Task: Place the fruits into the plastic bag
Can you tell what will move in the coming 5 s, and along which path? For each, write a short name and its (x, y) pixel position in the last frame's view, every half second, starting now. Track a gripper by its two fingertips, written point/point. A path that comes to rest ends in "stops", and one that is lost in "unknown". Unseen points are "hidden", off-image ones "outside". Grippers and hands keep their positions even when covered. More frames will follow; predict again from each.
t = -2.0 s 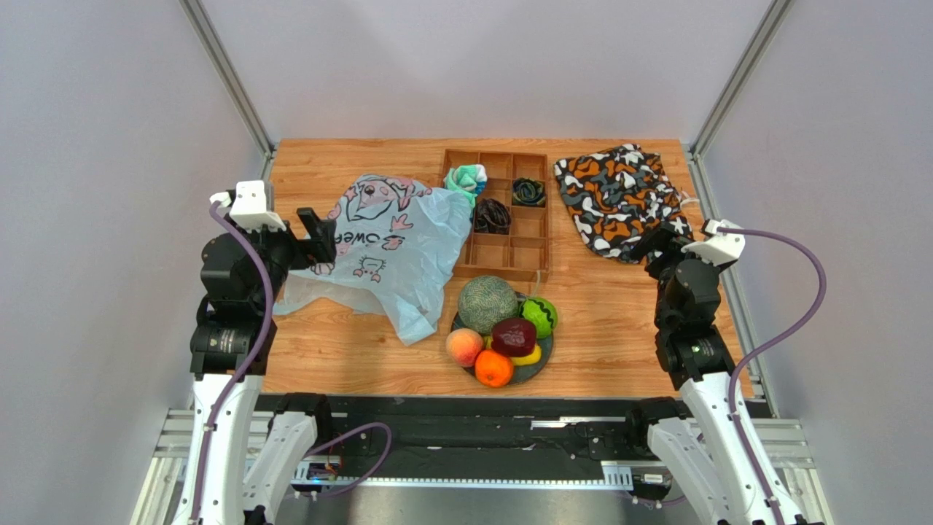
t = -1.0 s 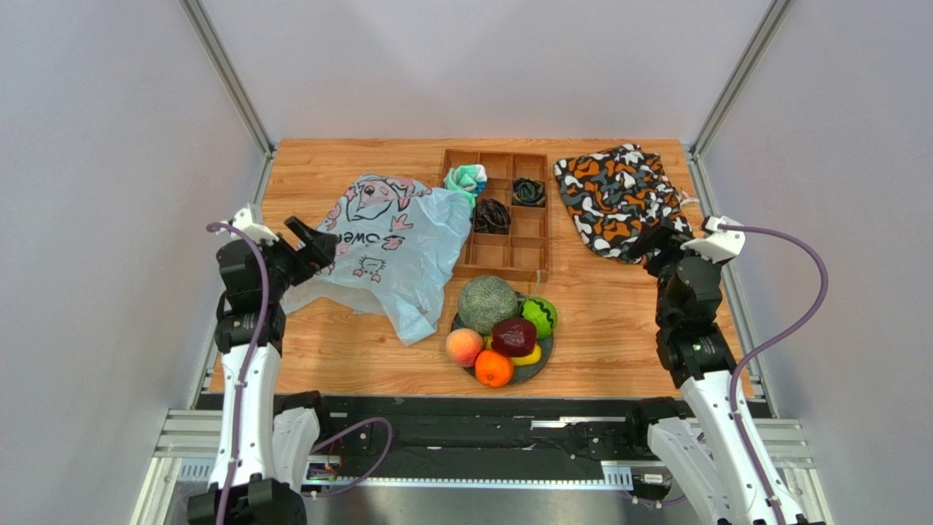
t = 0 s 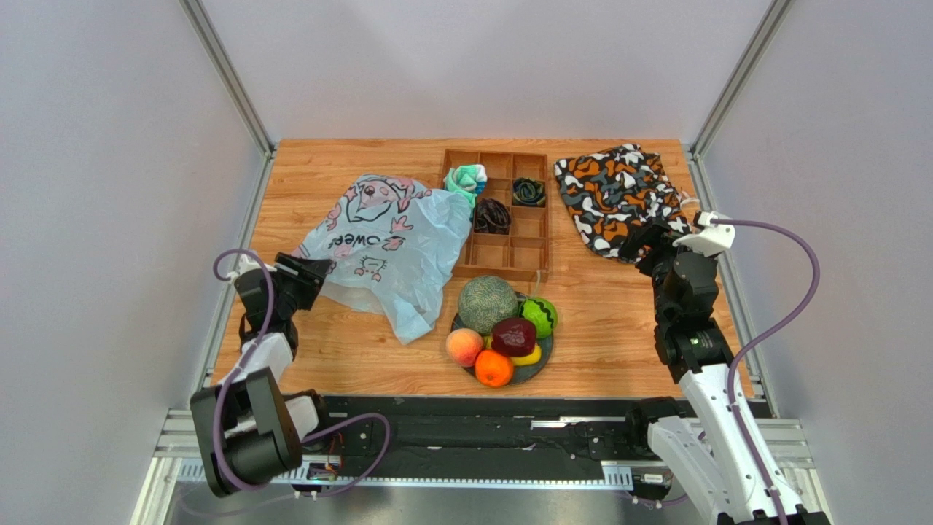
light blue plastic bag: (385, 252) (384, 249) (383, 248) (383, 248) (383, 248) (385, 248) (380, 248) (360, 262) (341, 274) stops
robot's left gripper: (320, 279)/(328, 260) (332, 258)/(332, 258) (314, 272)/(323, 258) (326, 287)/(332, 274) (333, 275)/(337, 268) (345, 270)/(345, 270) (324, 243)/(324, 243) (316, 234)/(316, 234) (316, 243)/(316, 243) stops
robot's right gripper: (633, 226)/(671, 241) (630, 227)/(668, 242) (628, 226)/(665, 241) (627, 225)/(664, 240) (627, 225)/(665, 240) (627, 227)/(664, 242) (576, 230)/(610, 234) (431, 265)/(460, 245) (365, 333)/(382, 307) (361, 344)/(380, 322) (363, 341)/(367, 337)

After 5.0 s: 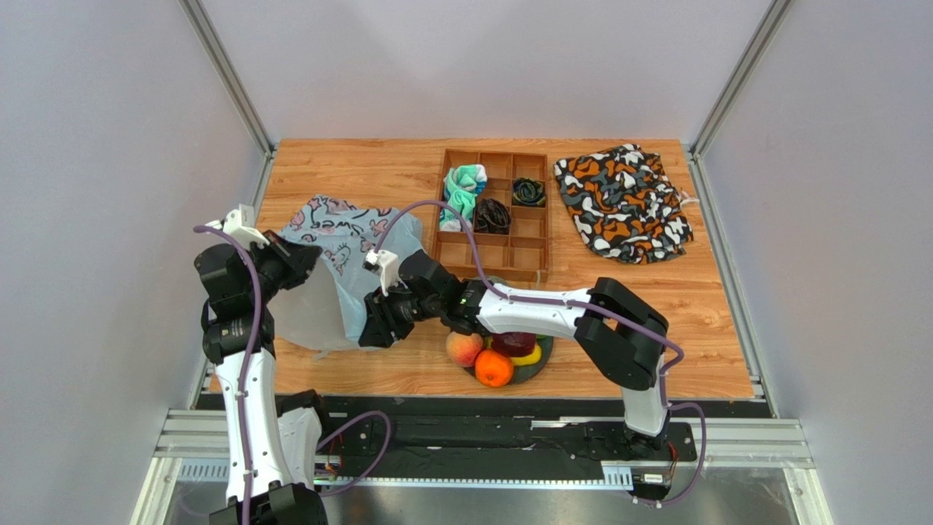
light blue plastic bag: (341, 273) (337, 263) (383, 202) (381, 200) (383, 200) (383, 200) (350, 232) (372, 262) stops
robot's left gripper: (319, 247)/(319, 247) (302, 229)/(328, 219) (296, 235)/(328, 227) (320, 255)/(350, 249) (344, 243)/(371, 241) (362, 233)/(362, 233) (338, 178)/(338, 178) (351, 212)/(351, 212) (340, 206)/(340, 206) stops
robot's right gripper: (360, 341)/(370, 331) (387, 242)/(387, 242) (440, 168)/(440, 168) (439, 165)/(439, 165) (440, 166)/(440, 166) (439, 175)/(439, 175) (412, 180)/(412, 180) (434, 209)/(434, 209) (440, 211)/(456, 211) (456, 204)/(484, 197) (496, 258)/(531, 246)

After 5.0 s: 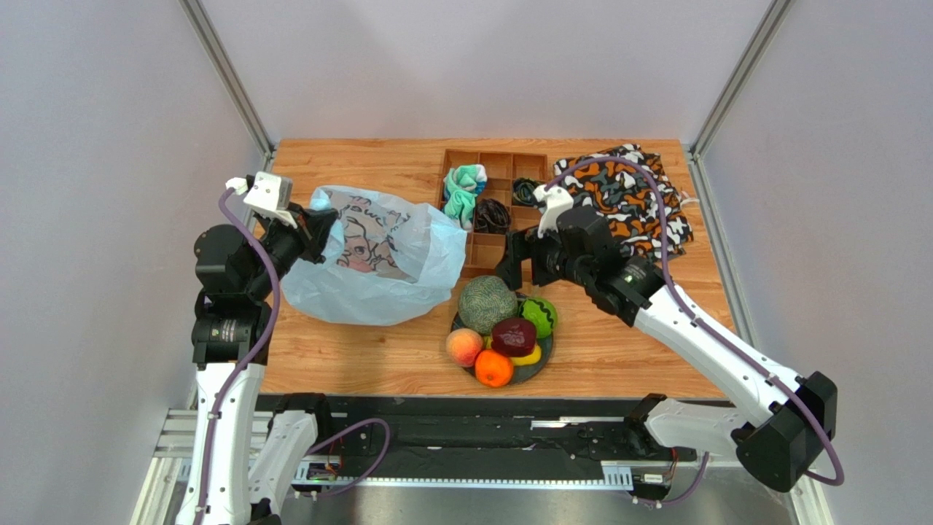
dark red apple: (513, 337) (513, 337) (513, 337) (513, 337) (513, 337) (513, 337) (509, 334) (512, 328) (493, 277) (407, 241) (370, 238)
robot's right gripper: (497, 269)/(533, 257) (501, 319)/(539, 307) (503, 333)/(542, 323) (500, 340)/(539, 329) (496, 346)/(536, 334) (497, 345)/(535, 334) (499, 342)/(532, 333) (501, 337)/(534, 329) (485, 292)/(518, 280) (394, 249)/(423, 228) (360, 258)/(388, 239)

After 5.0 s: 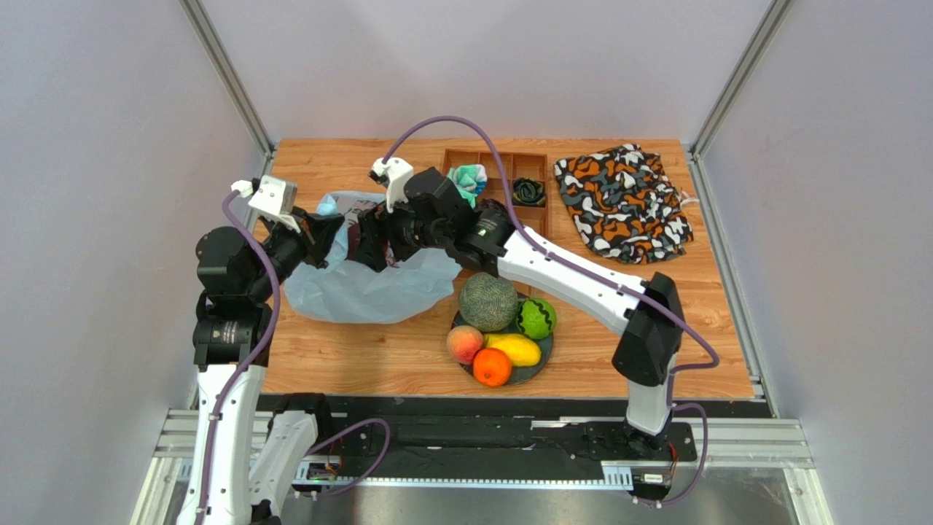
robot's right gripper: (358, 254)/(386, 235) (385, 281)/(412, 266) (417, 267)/(446, 255) (412, 273)/(443, 259) (404, 280)/(436, 266) (382, 253)/(404, 234) (453, 214)/(484, 192) (528, 252)/(561, 250) (526, 279)/(560, 278) (525, 307)/(560, 304) (523, 315)/(558, 311)

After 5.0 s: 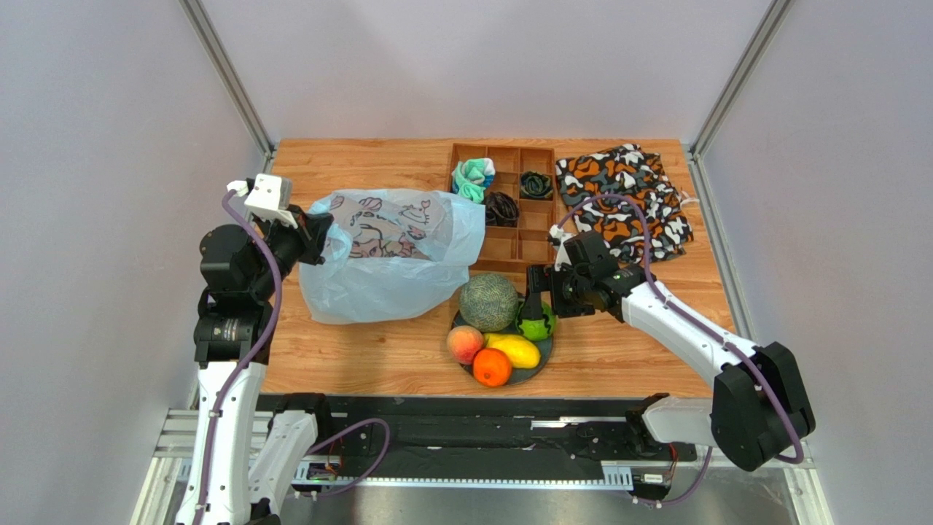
small green watermelon: (535, 321) (535, 321) (542, 317) (551, 287) (486, 215) (401, 229) (394, 254) hidden hidden hidden hidden
robot's right gripper: (522, 316)/(558, 312) (521, 317)/(551, 315) (532, 313)/(562, 311) (542, 271)/(576, 268) (438, 216)/(469, 200) (383, 241)/(409, 226) (384, 267)/(412, 252) (405, 259)/(433, 246) (396, 266)/(430, 249) (379, 261)/(408, 243) (409, 220)/(435, 196)

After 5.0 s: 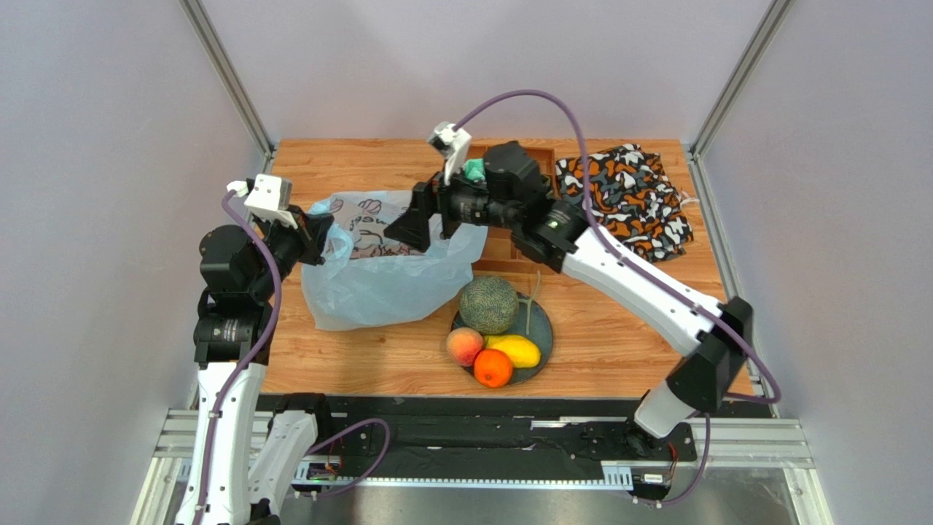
netted melon with stem: (488, 305) (488, 305) (488, 305) (488, 305) (488, 305) (488, 305) (492, 304) (501, 303) (523, 298) (561, 276) (544, 234)
robot's right gripper: (387, 228)/(412, 204) (519, 224)/(547, 222) (537, 273)/(560, 276) (530, 281)/(548, 284) (526, 287)/(539, 289) (528, 288)/(533, 289) (533, 287)/(534, 287) (544, 266)/(545, 266) (567, 254)/(568, 254) (590, 233)/(591, 233) (584, 199)/(585, 199)

